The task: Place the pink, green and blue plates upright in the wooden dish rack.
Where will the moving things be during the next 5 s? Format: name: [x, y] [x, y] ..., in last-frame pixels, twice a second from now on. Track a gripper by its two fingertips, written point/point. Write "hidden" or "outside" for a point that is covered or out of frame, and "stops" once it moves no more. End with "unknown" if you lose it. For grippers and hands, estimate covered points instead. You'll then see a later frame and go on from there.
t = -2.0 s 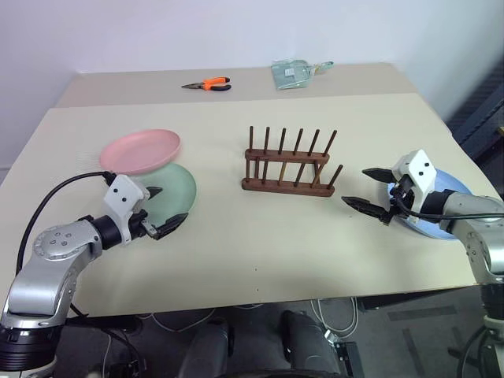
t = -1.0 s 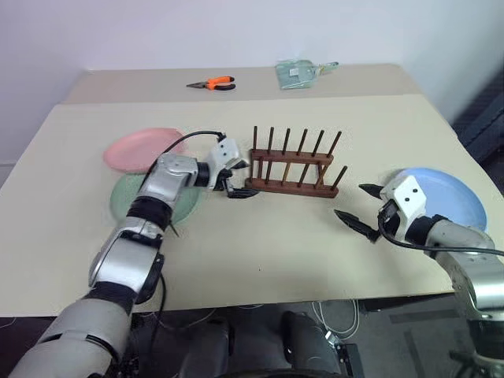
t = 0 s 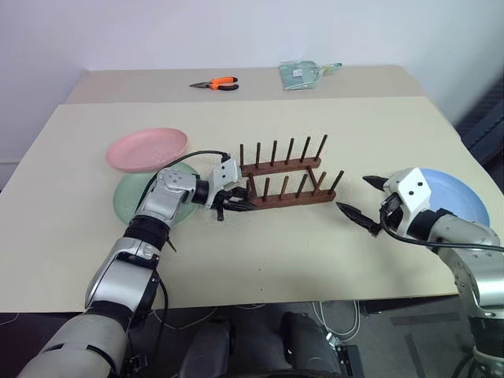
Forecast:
wooden dish rack: [289, 178] [290, 178] [292, 180] [302, 201] [302, 201] [302, 201] [295, 178] stops
pink plate: [144, 150] [144, 150] [144, 150] [144, 150] [144, 150] [144, 150] [144, 150] [144, 150] [145, 149] [172, 120] [232, 82]
left gripper: [253, 195]/[257, 208] [253, 195]/[258, 209] [254, 198]/[260, 211] [261, 209]/[263, 232] [231, 218]/[233, 228] [261, 230]/[265, 235] [264, 206]/[266, 209] [184, 128]/[210, 138] [123, 142]/[131, 146] [143, 137]/[147, 141] [185, 100]/[190, 106]
right gripper: [362, 177]/[335, 202] [360, 177]/[334, 202] [359, 181]/[334, 206] [377, 199]/[354, 228] [358, 224]/[357, 227] [335, 230]/[333, 233] [328, 202]/[327, 206] [310, 190]/[298, 219] [299, 188]/[289, 216] [300, 170]/[287, 202] [299, 145]/[288, 176]

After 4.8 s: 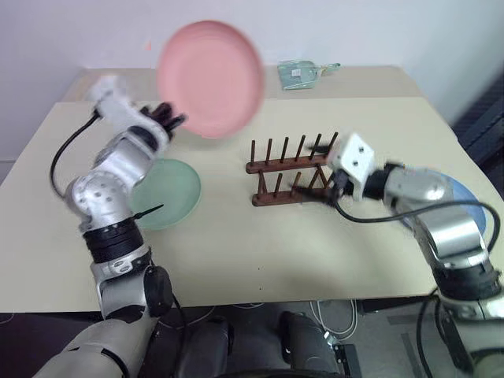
pink plate: [211, 80] [263, 86] [309, 92] [337, 106] [340, 123] [342, 140] stops
green plate: [155, 195] [155, 195] [155, 195] [155, 195] [155, 195] [155, 195] [155, 195] [168, 176] [206, 132] [240, 101] [285, 80]
left gripper: [167, 103]/[172, 109] [213, 96]/[217, 101] [230, 113]/[239, 120] [209, 160]/[229, 175] [199, 162]/[222, 176] [189, 164]/[216, 178] [147, 185]/[164, 185] [134, 184]/[137, 179] [162, 121]/[165, 120] [176, 98]/[184, 100] [150, 136]/[175, 145]
right gripper: [304, 147]/[288, 187] [291, 141]/[287, 161] [304, 125]/[303, 132] [345, 108]/[338, 112] [376, 87]/[358, 92] [406, 67]/[379, 73] [344, 93]/[320, 123] [264, 137]/[252, 186] [252, 139]/[245, 179] [249, 139]/[251, 150] [291, 105]/[285, 108]

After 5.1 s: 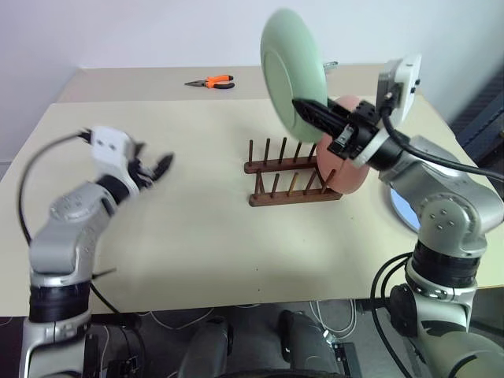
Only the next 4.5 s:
green plate: [294, 76] [300, 115] [305, 146] stops
blue plate: [437, 204] [437, 204] [437, 204] [446, 173] [454, 142] [461, 60] [297, 67] [261, 127] [267, 146] [270, 150]
left gripper: [145, 143]/[173, 154] [177, 167]/[201, 182] [207, 183]/[227, 203] [219, 189]/[237, 210] [230, 194]/[246, 217] [232, 194]/[247, 218] [214, 191]/[231, 211] [210, 189]/[227, 210] [209, 190]/[227, 210] [202, 186]/[220, 203]
right gripper: [299, 98]/[292, 100] [316, 98]/[296, 108] [341, 84]/[310, 107] [377, 96]/[356, 113] [412, 108]/[401, 119] [449, 60]/[444, 64] [298, 47]/[292, 49] [263, 91]/[256, 93] [378, 76]/[356, 85] [433, 116]/[405, 128]

